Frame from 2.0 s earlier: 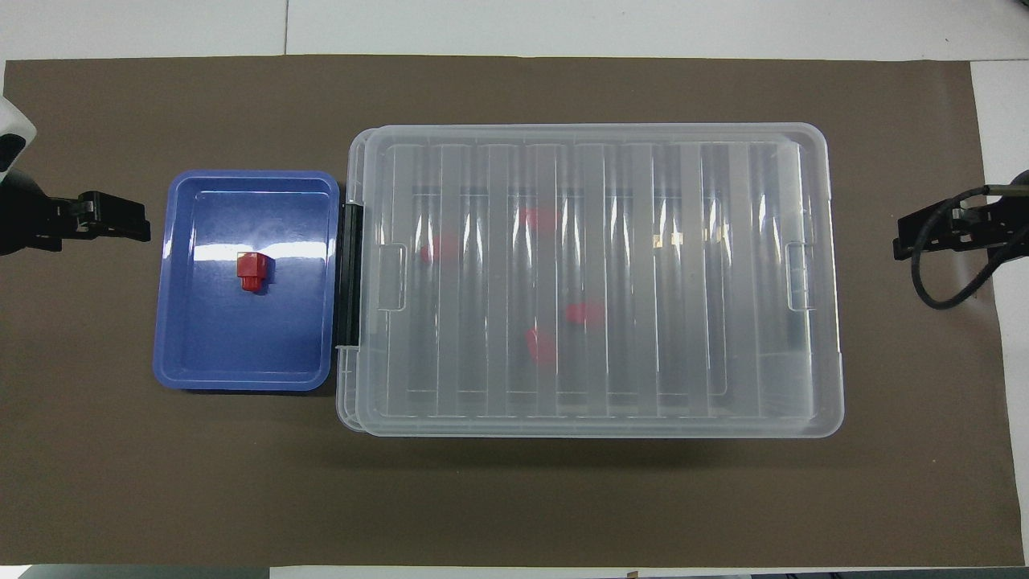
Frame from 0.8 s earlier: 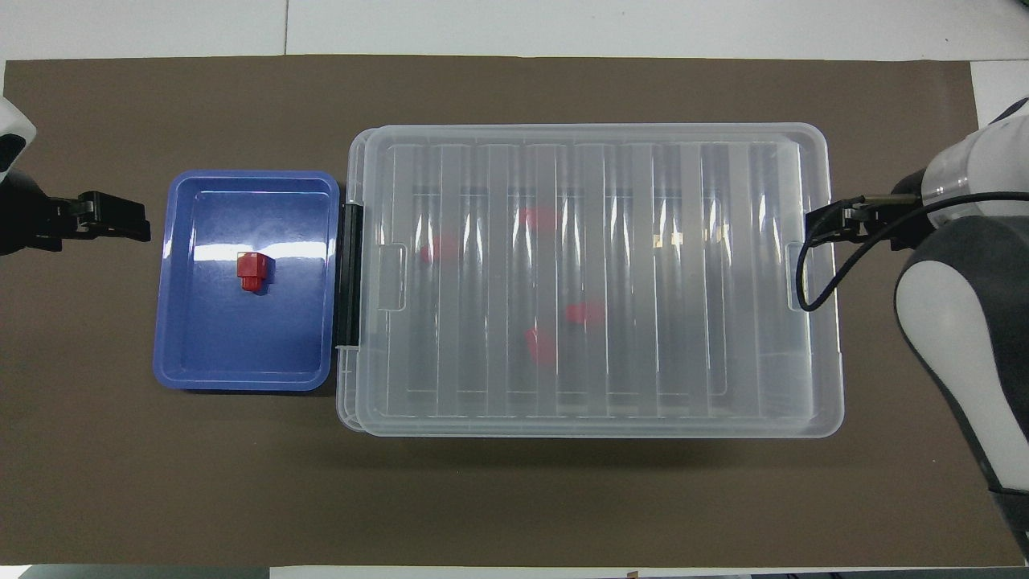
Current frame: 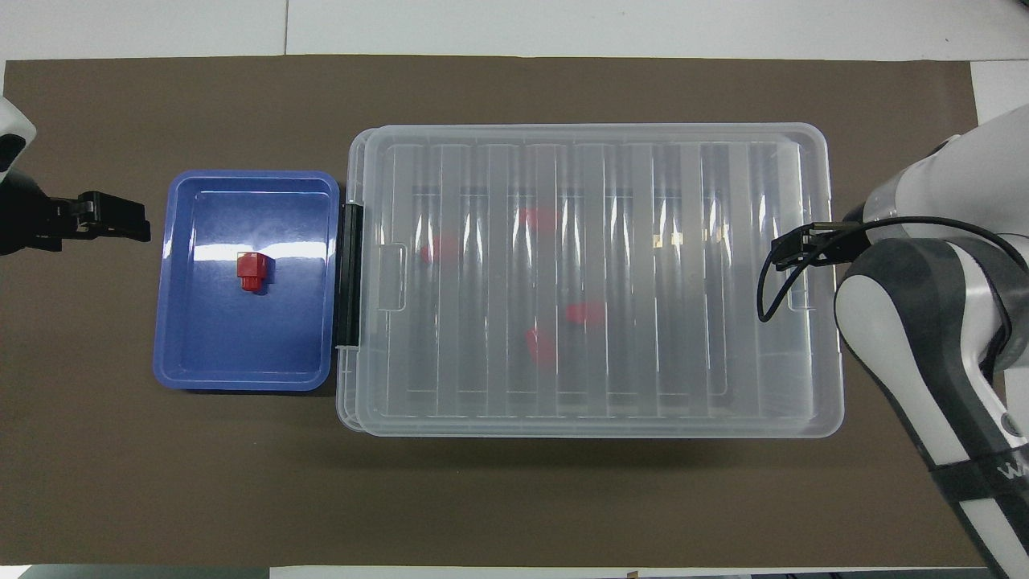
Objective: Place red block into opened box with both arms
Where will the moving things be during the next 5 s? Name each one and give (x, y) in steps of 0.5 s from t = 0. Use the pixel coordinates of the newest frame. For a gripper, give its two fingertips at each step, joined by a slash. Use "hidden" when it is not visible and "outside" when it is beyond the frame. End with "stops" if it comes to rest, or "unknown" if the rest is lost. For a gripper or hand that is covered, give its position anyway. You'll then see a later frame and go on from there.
clear plastic lid: (597, 280) (597, 280) (632, 281) (655, 283) (669, 283) (681, 283) (690, 283) (706, 283) (718, 283) (728, 285) (739, 285)
red block: (251, 270) (251, 270) (251, 270) (251, 270) (251, 270) (251, 270) (251, 270) (251, 270) (251, 271) (248, 271) (230, 260)
robot's left gripper: (136, 227)/(51, 237) (136, 227)/(51, 237) (136, 227)/(51, 237) (136, 227)/(51, 237) (136, 227)/(51, 237) (136, 233)/(52, 244) (176, 231)/(99, 239) (244, 250)/(178, 254) (274, 250)/(218, 255) (268, 262)/(236, 265) (240, 249)/(217, 251)
robot's right gripper: (859, 268)/(789, 266) (883, 280)/(815, 279) (927, 282)/(859, 282) (944, 283)/(876, 284) (959, 284)/(892, 286) (973, 284)/(905, 289) (983, 286)/(915, 290) (997, 289)/(928, 293) (1012, 288)/(942, 294) (1020, 289)/(950, 295) outside/(963, 299)

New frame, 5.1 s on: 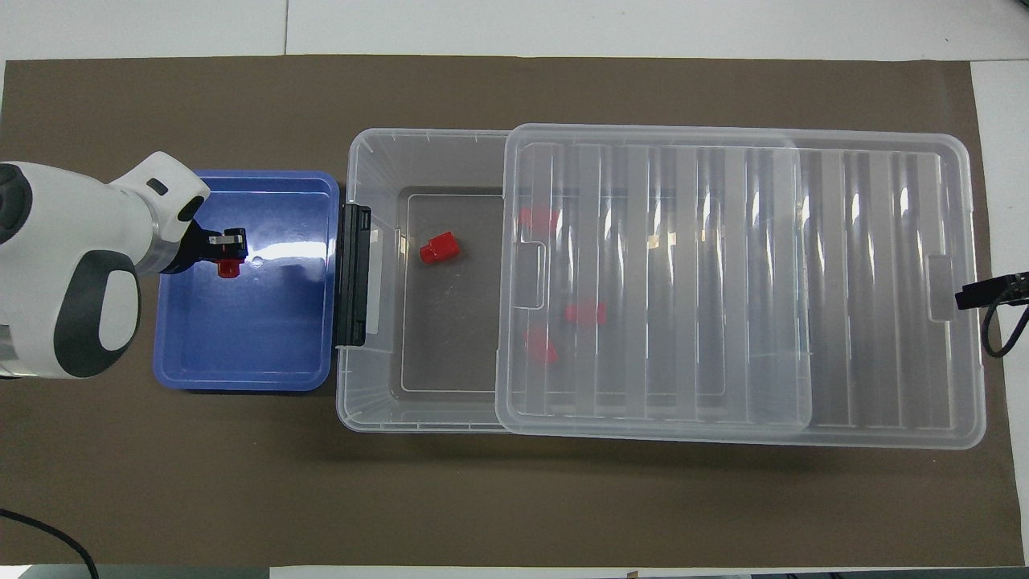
red block: (228, 259) (286, 238) (400, 263) (436, 294) (439, 314) stops
robot's left gripper: (235, 246)/(212, 249) (294, 220)/(268, 226) (408, 246)/(384, 252) (443, 283)/(421, 287) (453, 304)/(432, 307) (466, 289)/(413, 298) (439, 283)/(373, 295) (353, 260)/(280, 275) (240, 203)/(162, 216) (219, 199)/(138, 212) (193, 211)/(111, 221)
robot's right gripper: outside/(964, 299) outside/(966, 299) outside/(973, 301) outside/(985, 286) (1020, 257)/(938, 270) (997, 291)/(911, 301) (966, 284)/(880, 293) (978, 281)/(891, 288) (993, 275)/(925, 280) (1008, 261)/(1007, 261) (996, 251)/(995, 251)

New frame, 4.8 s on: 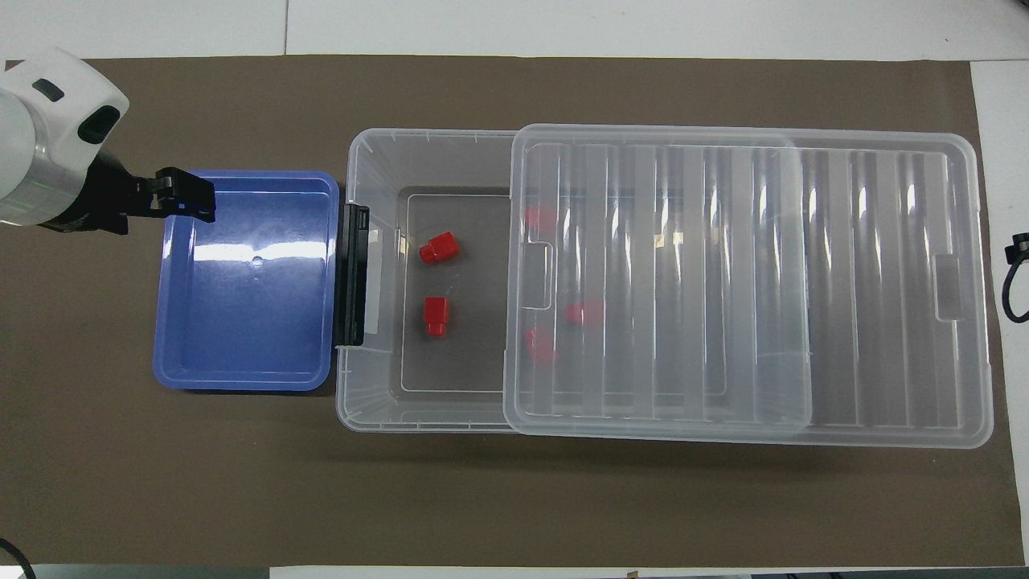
clear plastic lid: (748, 285) (742, 285) (725, 283) (690, 281) (670, 283) (647, 281) (627, 281) (614, 281) (613, 281) (604, 281) (600, 281)
robot's left gripper: (203, 208)/(122, 221) (194, 214)/(112, 224) (182, 216)/(100, 224) (182, 216)/(100, 223) (176, 213)/(93, 219) stops
robot's right gripper: (1015, 253)/(1014, 253) (978, 256)/(977, 256) (960, 253)/(959, 253) (923, 248)/(923, 248) (900, 255)/(899, 255) (879, 260)/(878, 260) (859, 262)/(858, 262) (849, 264)/(848, 264) (848, 264)/(847, 264) (839, 264)/(839, 264) (835, 264)/(834, 264)

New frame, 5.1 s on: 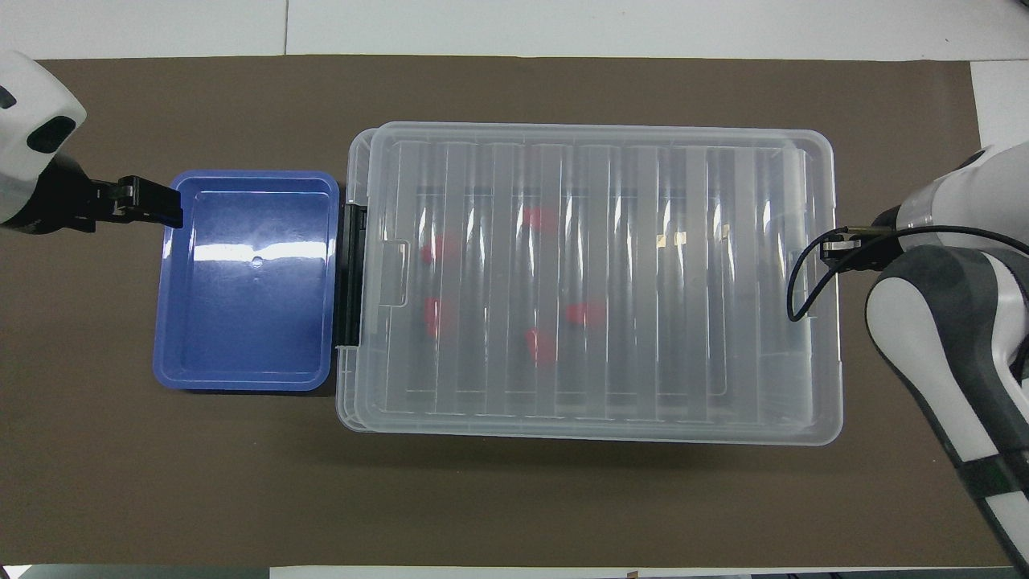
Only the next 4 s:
robot's right gripper: (834, 264)/(834, 264) (834, 266)/(833, 266) (834, 267)/(834, 267) (888, 268)/(888, 268) (944, 281)/(893, 277) (965, 278)/(881, 271) (976, 274)/(891, 266) (984, 269)/(899, 261) (990, 260)/(905, 251)

